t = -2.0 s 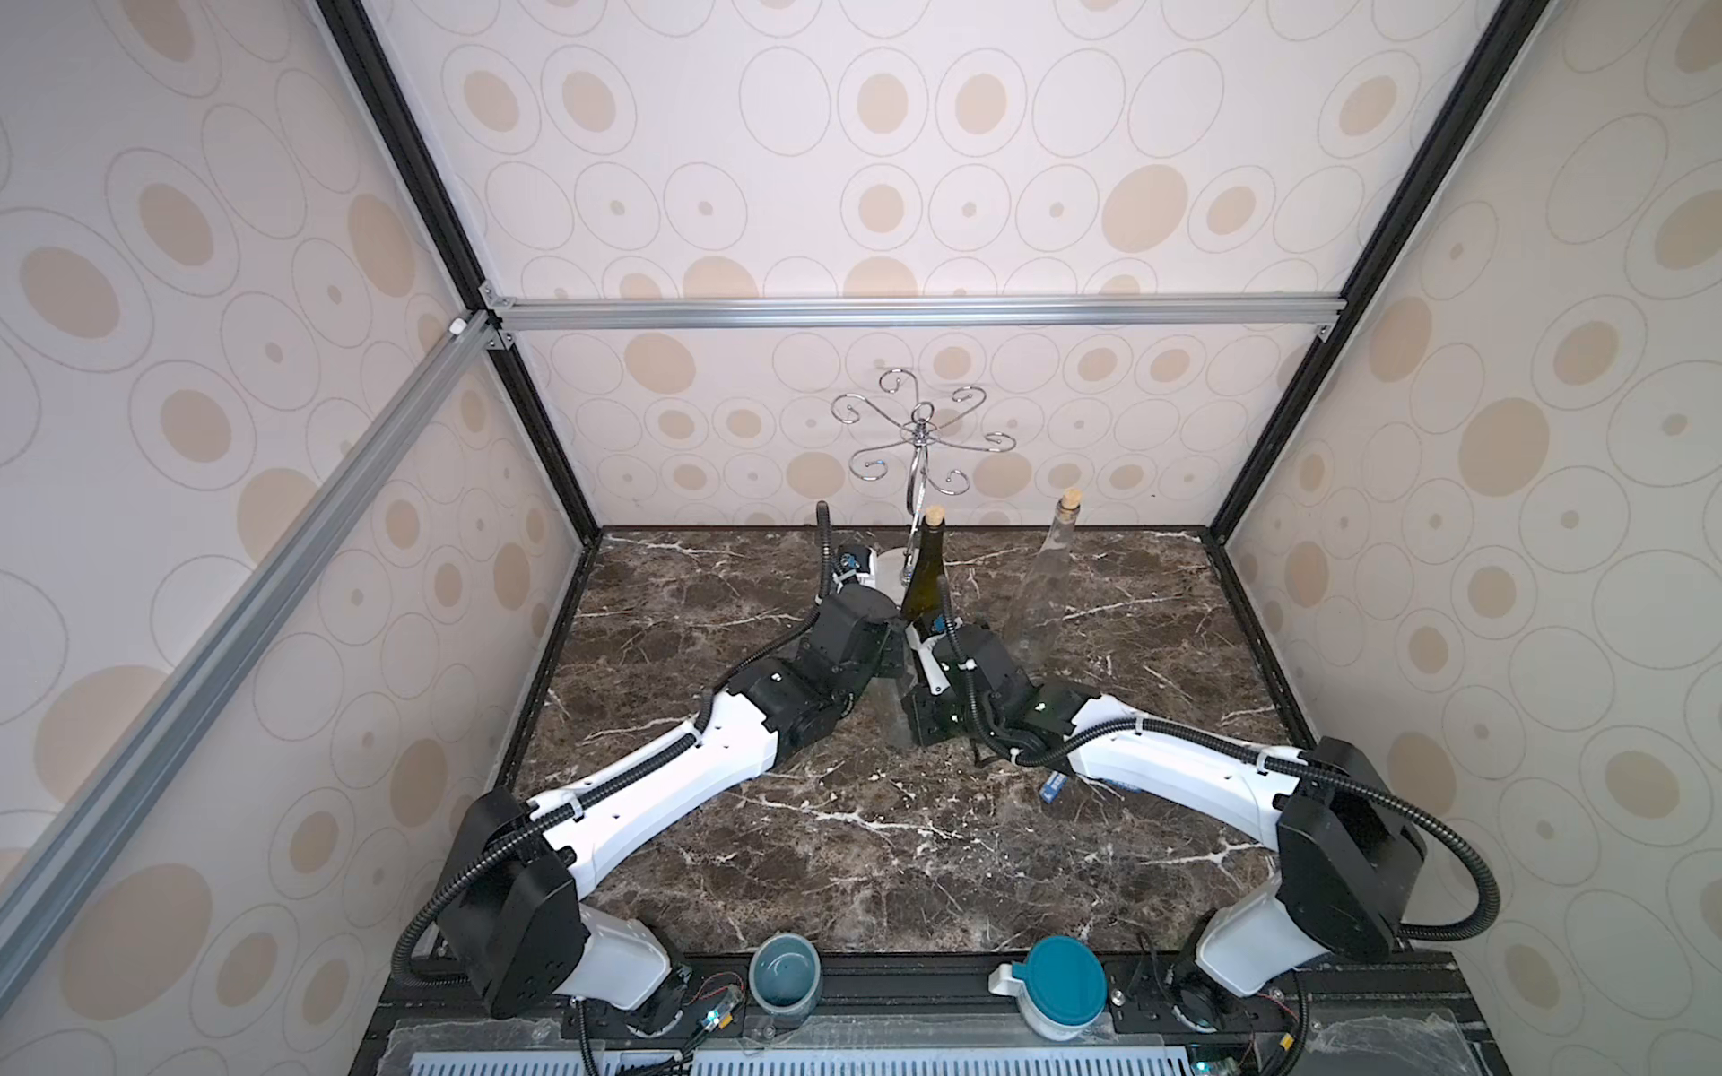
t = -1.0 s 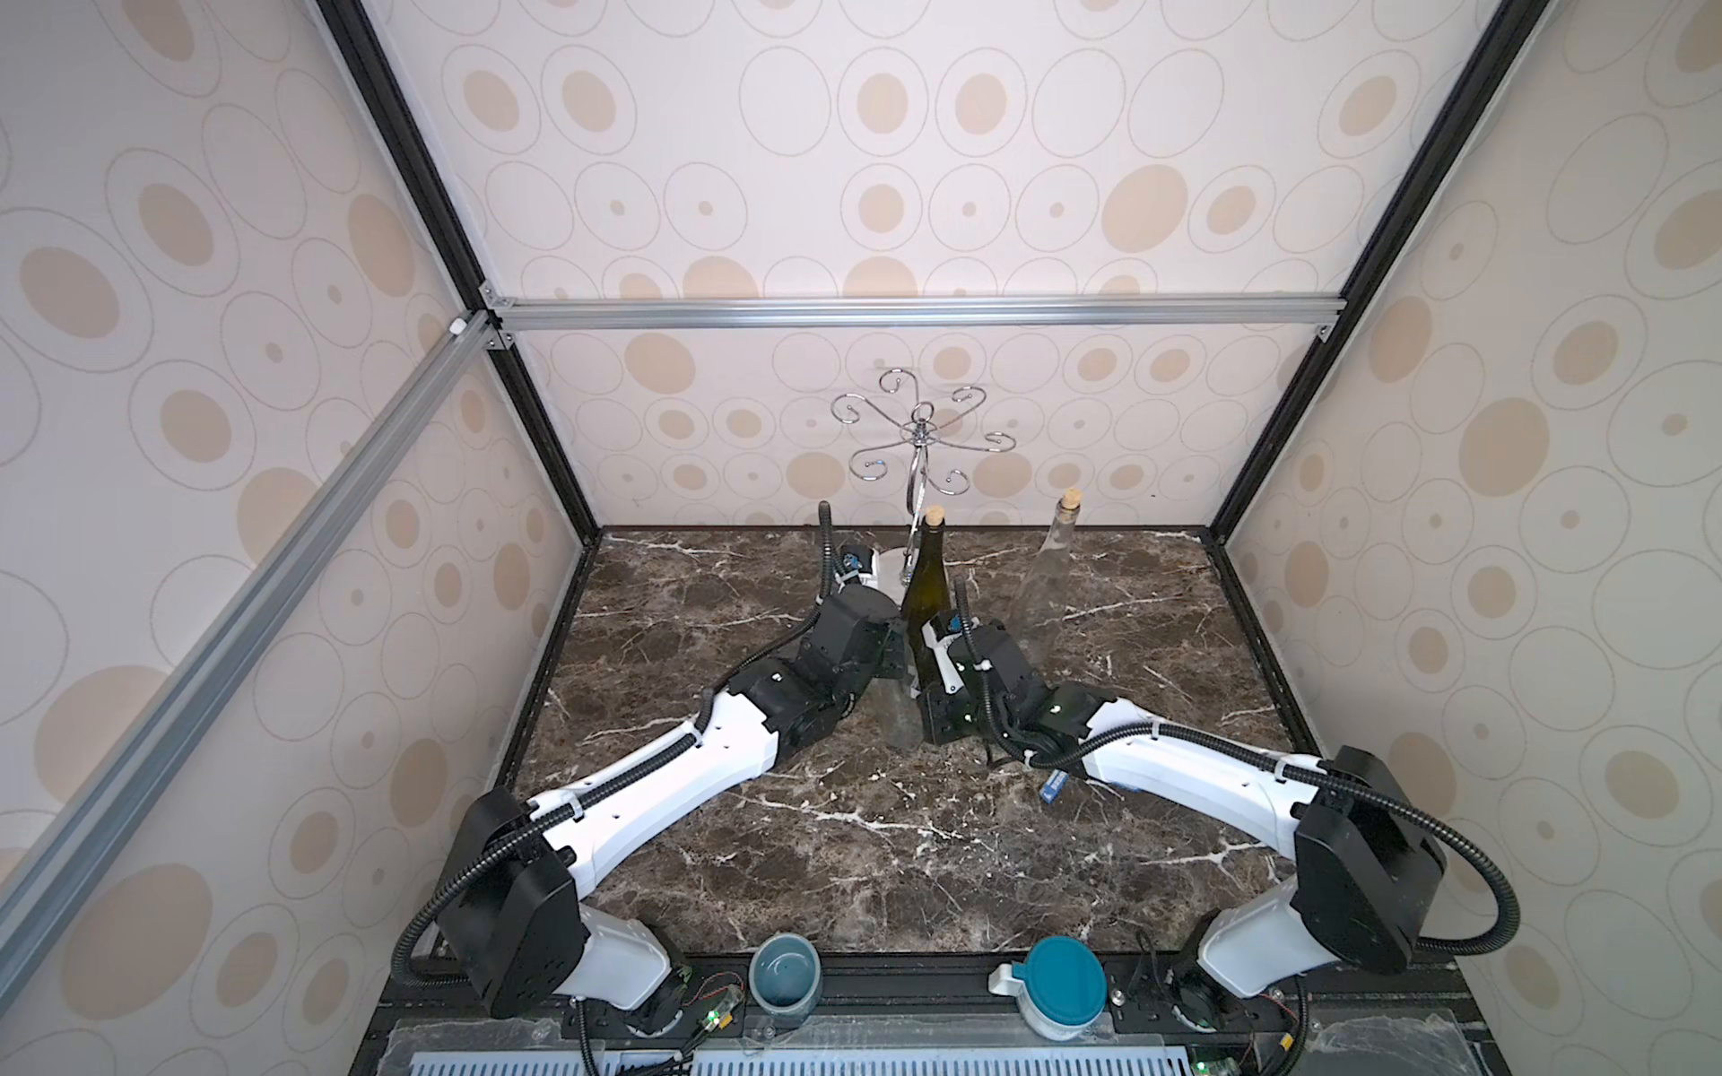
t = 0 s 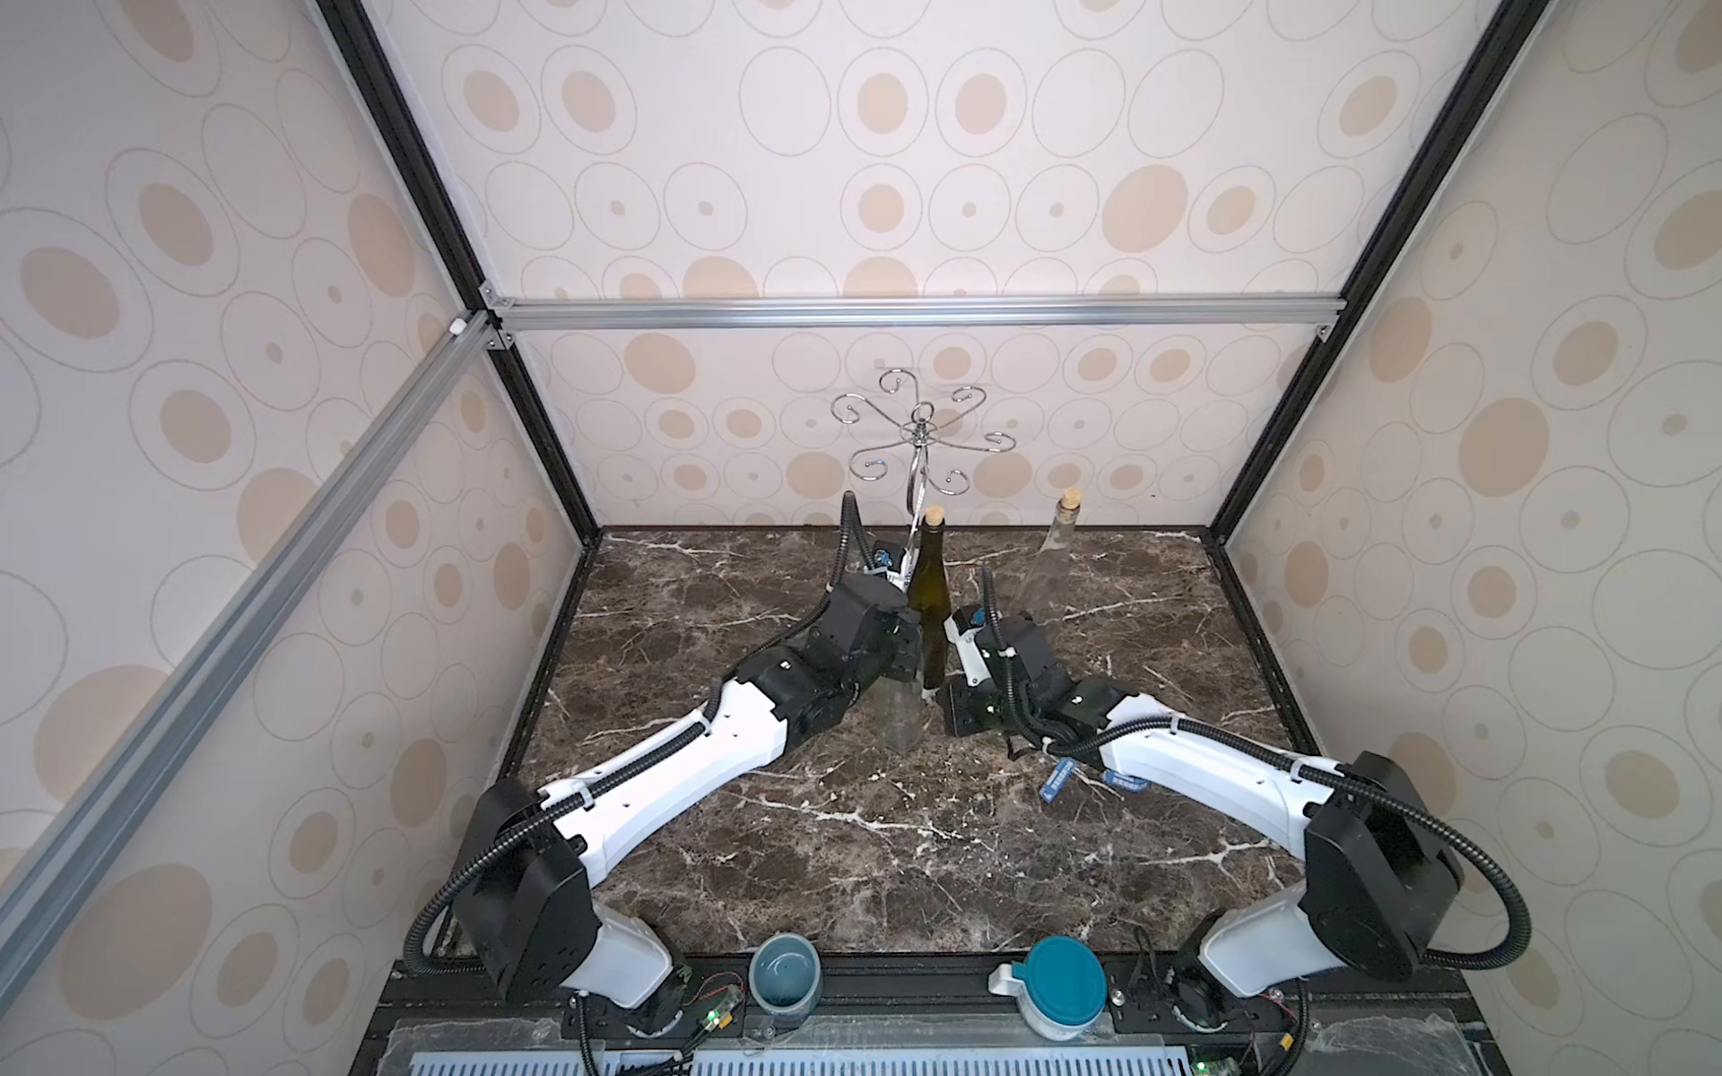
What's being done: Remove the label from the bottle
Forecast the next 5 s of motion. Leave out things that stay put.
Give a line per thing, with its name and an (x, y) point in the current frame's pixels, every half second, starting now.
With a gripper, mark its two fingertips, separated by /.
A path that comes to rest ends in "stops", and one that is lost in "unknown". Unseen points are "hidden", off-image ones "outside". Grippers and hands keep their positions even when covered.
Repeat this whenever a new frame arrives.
clear glass bottle with black cap: (904, 699) (907, 702) (917, 702) (928, 705) (935, 708) stops
robot's left gripper: (896, 617)/(915, 620) (909, 621)/(928, 626) (929, 630)/(947, 638) (941, 638)/(958, 648) (955, 644)/(971, 655) stops
robot's right gripper: (939, 696)/(939, 696) (954, 691)/(954, 691) (963, 692)/(963, 692) (976, 695)/(976, 695) (983, 692)/(983, 692) (991, 691)/(991, 691) (999, 691)/(999, 691) (1018, 698)/(1018, 698) (1100, 729)/(1100, 729) (1145, 738)/(1145, 738) (1135, 749)/(1135, 749)

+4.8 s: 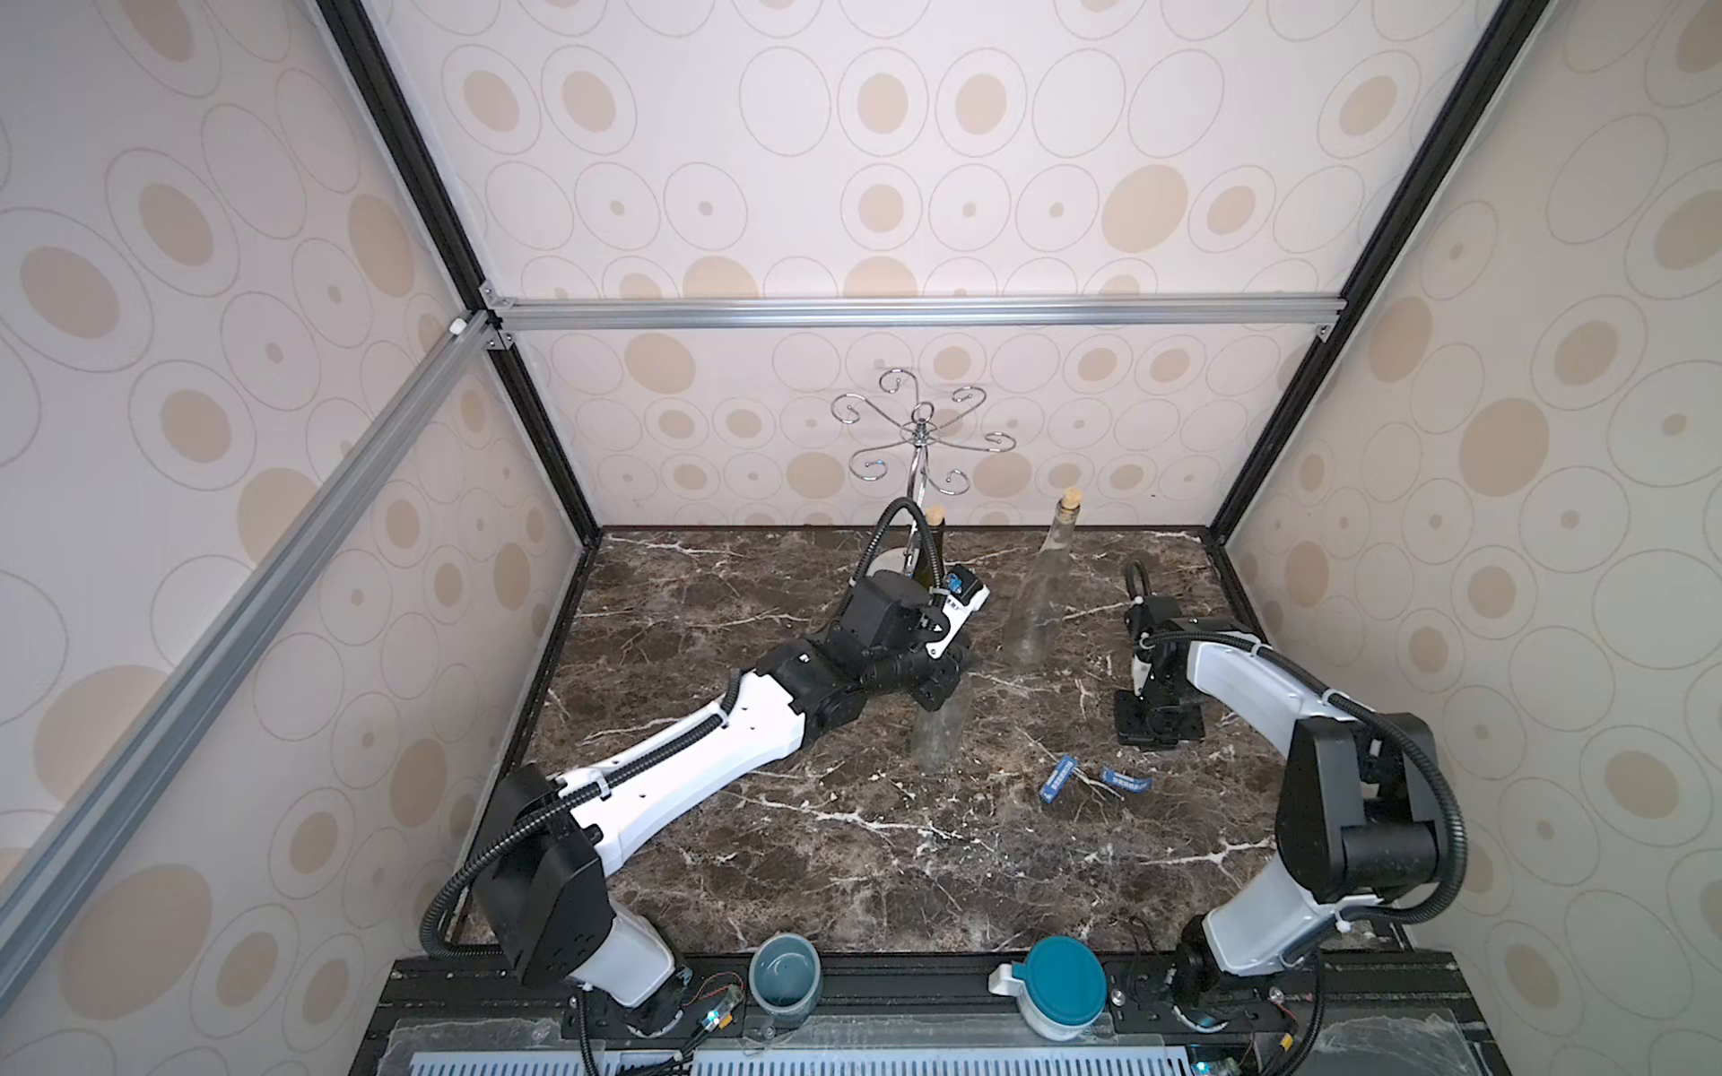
clear glass bottle with black cap: (942, 710) (942, 710) (942, 710) (941, 710) (940, 709) (939, 707) (935, 705) (921, 694) (875, 661) (829, 632) (819, 623)
robot's left gripper: (961, 646)/(977, 659) (961, 646)/(976, 659) (962, 647)/(977, 659) (965, 645)/(980, 657) (965, 644)/(980, 657) (963, 643)/(979, 656) (958, 638)/(973, 650) (941, 624)/(958, 634) (882, 587)/(900, 595) (825, 562)/(843, 566) (812, 558)/(830, 561)
robot's right gripper: (1143, 747)/(1143, 747) (1123, 746)/(1128, 747) (1114, 744)/(1125, 745) (1112, 738)/(1124, 739) (1104, 734)/(1125, 737) (1103, 726)/(1130, 731) (1103, 704)/(1133, 710) stops

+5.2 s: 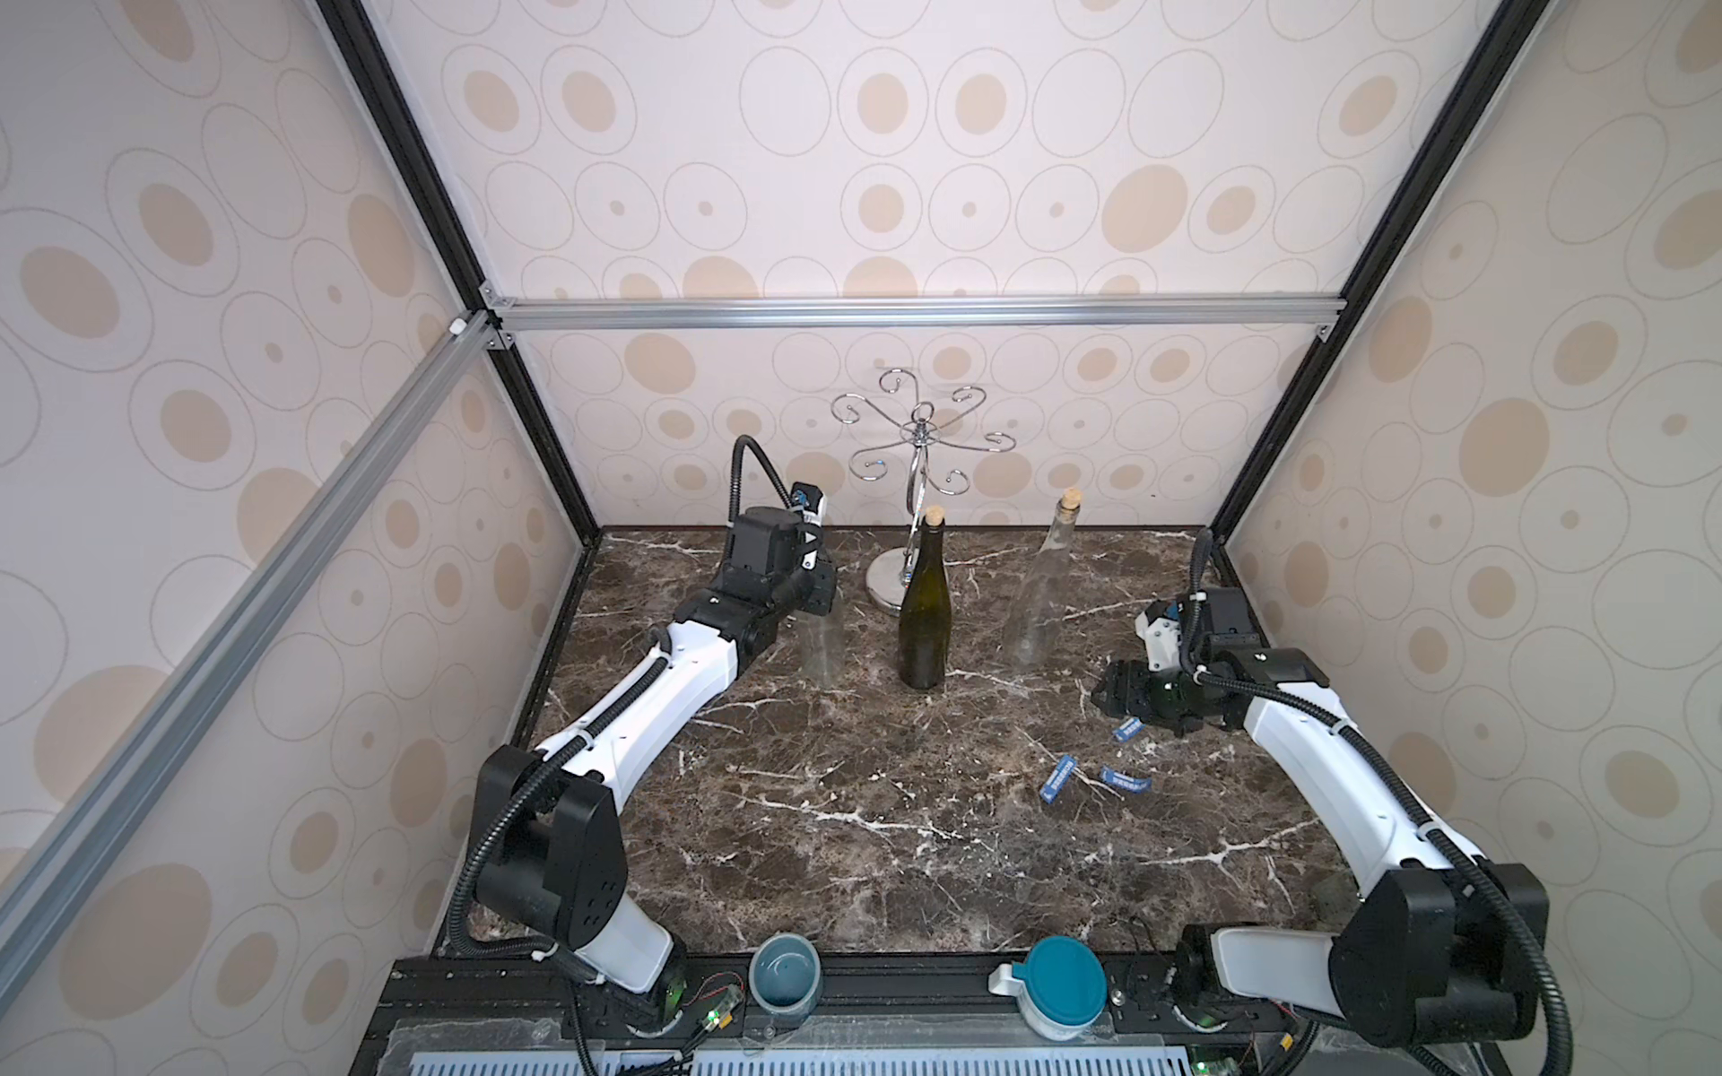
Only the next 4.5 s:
robot's left gripper: (811, 557)/(830, 560) (800, 550)/(842, 557) (775, 512)/(844, 524) (677, 535)/(751, 535) (658, 586)/(732, 581) (646, 657)/(717, 650) (644, 677)/(713, 669) (661, 667)/(728, 668) stops
robot's right gripper: (1093, 697)/(1134, 706) (1093, 696)/(1133, 706) (1100, 681)/(1144, 689) (1104, 644)/(1169, 651) (1110, 636)/(1177, 641) (1099, 658)/(1163, 659) (1094, 670)/(1157, 667) (1081, 692)/(1141, 687) (1086, 670)/(1146, 667) (1085, 671)/(1146, 668)

